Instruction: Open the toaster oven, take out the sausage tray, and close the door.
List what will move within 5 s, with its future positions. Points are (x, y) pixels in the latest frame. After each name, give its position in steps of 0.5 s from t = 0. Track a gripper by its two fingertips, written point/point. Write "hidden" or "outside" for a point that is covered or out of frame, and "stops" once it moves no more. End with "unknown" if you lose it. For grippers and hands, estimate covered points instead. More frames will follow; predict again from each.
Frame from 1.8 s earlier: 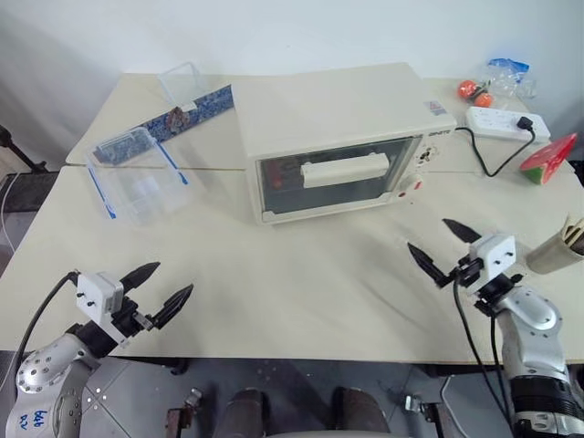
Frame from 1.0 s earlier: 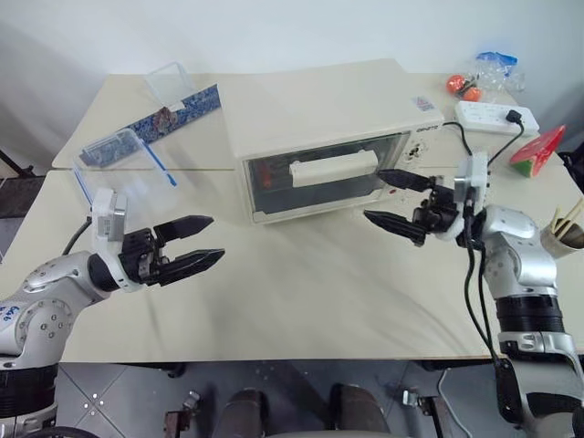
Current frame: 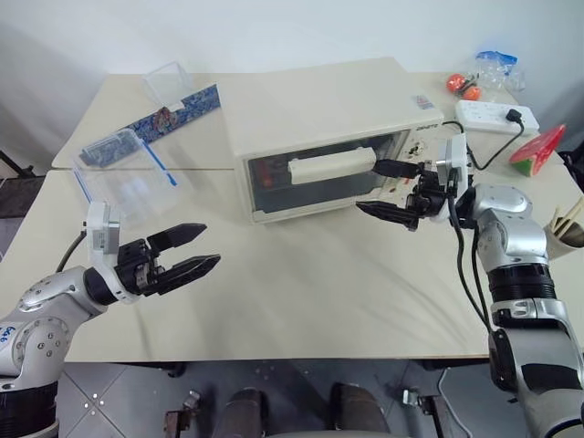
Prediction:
glass toaster oven door with white handle: (322, 176) (328, 190) (334, 203) (335, 208) (341, 228) (333, 241) (328, 243) stops
metal baking tray: (311, 157) (312, 157) (312, 157) (313, 157) (321, 157) (314, 158) (308, 157) (305, 157) (305, 158) (306, 161) (307, 168)
left gripper: (207, 225)/(221, 256) (207, 223)/(221, 253) (206, 221)/(221, 249) (257, 201)/(263, 207) (282, 226)/(284, 229) (284, 249)/(286, 252) (236, 233)/(248, 249) (198, 227)/(226, 252) (213, 231)/(240, 259) (226, 229)/(251, 256) (230, 225)/(254, 251)
right gripper: (367, 165)/(355, 203) (368, 189)/(360, 234) (370, 213)/(364, 264) (371, 218)/(362, 269) (411, 247)/(397, 289) (442, 214)/(411, 253) (371, 176)/(349, 218) (327, 156)/(318, 196) (316, 159)/(312, 180) (313, 169)/(313, 177) (316, 179)/(317, 185)

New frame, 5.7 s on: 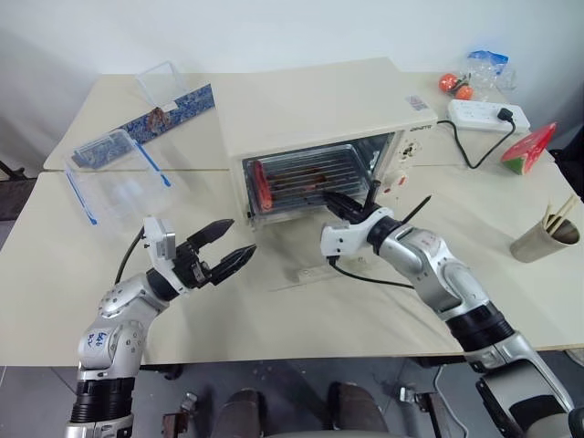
glass toaster oven door with white handle: (325, 244) (335, 245) (334, 244) (331, 242) (332, 242) (332, 242) (332, 242) (329, 243) (330, 243) (328, 238) (329, 228)
metal baking tray: (309, 178) (329, 201) (339, 224) (338, 221) (332, 227) (329, 231) (334, 222) (295, 244) (214, 275) (154, 287) (147, 278)
red sausage: (262, 184) (279, 209) (289, 230) (287, 230) (282, 238) (295, 235) (299, 228) (264, 250) (185, 285) (128, 304) (124, 298)
left gripper: (235, 220)/(256, 245) (221, 229)/(243, 252) (226, 239)/(245, 257) (260, 245)/(264, 248) (276, 240)/(274, 246) (291, 237)/(287, 244) (296, 233)/(293, 238) (259, 255)/(256, 259) (180, 293)/(179, 297) (124, 313)/(125, 318) (123, 308)/(124, 312)
right gripper: (323, 193)/(325, 199) (344, 216)/(347, 224) (354, 236)/(357, 243) (354, 235)/(356, 242) (349, 240)/(351, 245) (348, 242)/(349, 247) (347, 237)/(349, 255) (365, 243)/(357, 277) (412, 253)/(403, 276) (419, 254)/(420, 257) (393, 231)/(393, 235)

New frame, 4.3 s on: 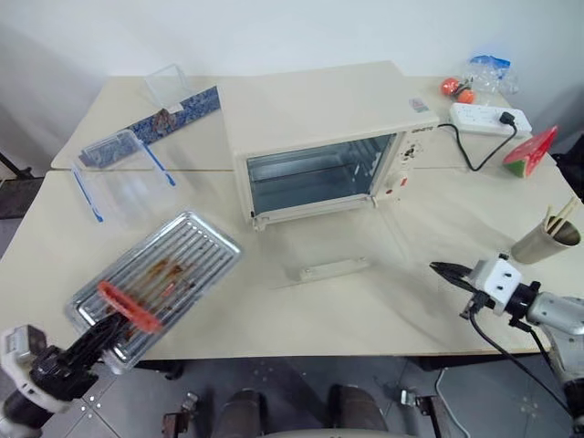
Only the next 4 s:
glass toaster oven door with white handle: (328, 243) (329, 232) (327, 206) (322, 178) (331, 178) (342, 180) (343, 181) (333, 179) (323, 178)
metal baking tray: (156, 290) (150, 282) (147, 278) (189, 284) (288, 282) (339, 272) (348, 271) (340, 275) (333, 279)
red sausage: (130, 307) (126, 300) (124, 297) (163, 296) (256, 285) (347, 277) (393, 279) (392, 279) (384, 279)
left gripper: (125, 316)/(126, 320) (123, 310)/(124, 315) (123, 307)/(124, 311) (160, 304)/(159, 309) (249, 286)/(246, 290) (298, 269)/(295, 272) (308, 265)/(304, 269) (295, 268)/(290, 271) (255, 266)/(251, 269)
right gripper: (430, 264)/(431, 266) (404, 240)/(404, 244) (392, 210)/(391, 213) (407, 210)/(400, 222) (429, 265)/(412, 301) (440, 287)/(419, 335) (440, 290)/(417, 337) (436, 290)/(413, 336) (432, 287)/(411, 334)

